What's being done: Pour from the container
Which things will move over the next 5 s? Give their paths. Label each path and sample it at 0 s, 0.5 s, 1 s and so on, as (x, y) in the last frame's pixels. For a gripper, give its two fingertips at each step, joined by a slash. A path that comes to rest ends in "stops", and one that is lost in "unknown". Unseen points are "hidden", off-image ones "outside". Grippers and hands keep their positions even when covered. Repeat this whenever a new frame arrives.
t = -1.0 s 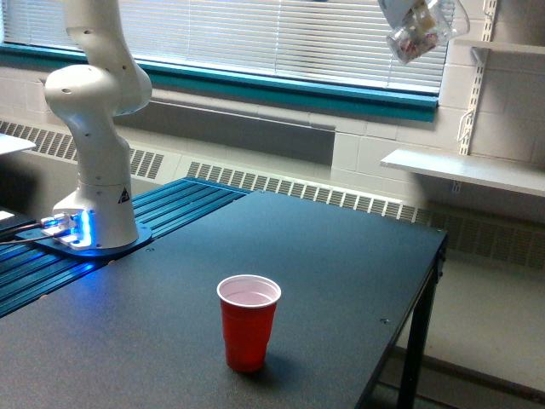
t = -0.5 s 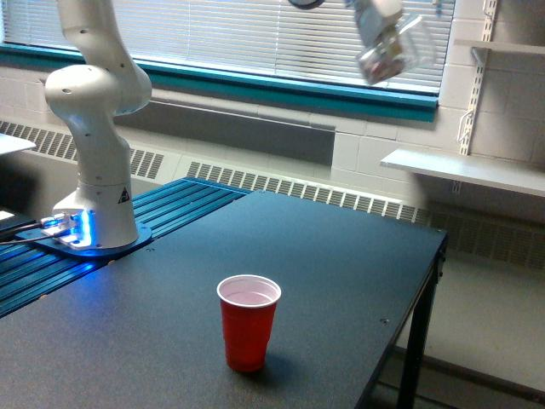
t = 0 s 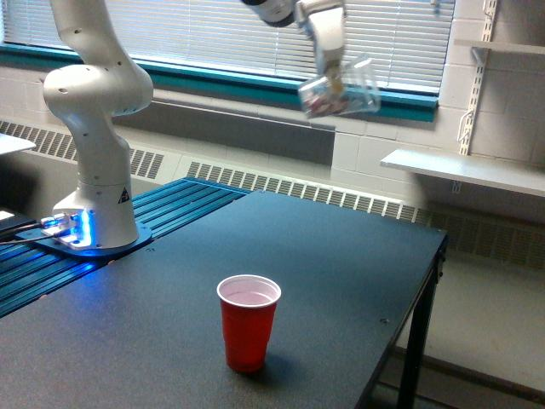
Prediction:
clear plastic cup: (341, 91) (282, 118) (244, 139) (213, 177) (209, 200) (199, 217) (196, 229) (198, 238) (202, 245) (211, 245) (206, 249)
small red and white pieces: (324, 104) (268, 130) (227, 152) (198, 187) (193, 208) (187, 227) (182, 239) (178, 245) (178, 249) (190, 252) (206, 264)
gripper: (339, 98)/(339, 98) (282, 126)/(283, 126) (243, 147)/(245, 147) (212, 182)/(214, 182) (206, 202)/(208, 202) (202, 222)/(203, 222) (188, 230)/(190, 230) (193, 241)/(195, 240) (200, 249)/(202, 248) (210, 247)/(212, 246) (204, 254)/(205, 253)

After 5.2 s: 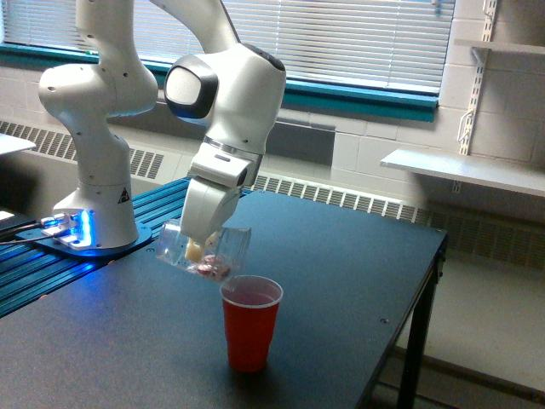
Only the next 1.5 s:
clear plastic cup: (204, 251) (209, 251) (213, 254) (216, 254)
small red and white pieces: (212, 268) (248, 289) hidden hidden
gripper: (203, 255)/(204, 253) (207, 254)/(208, 252) (212, 258)/(212, 256) (217, 255)/(218, 254)

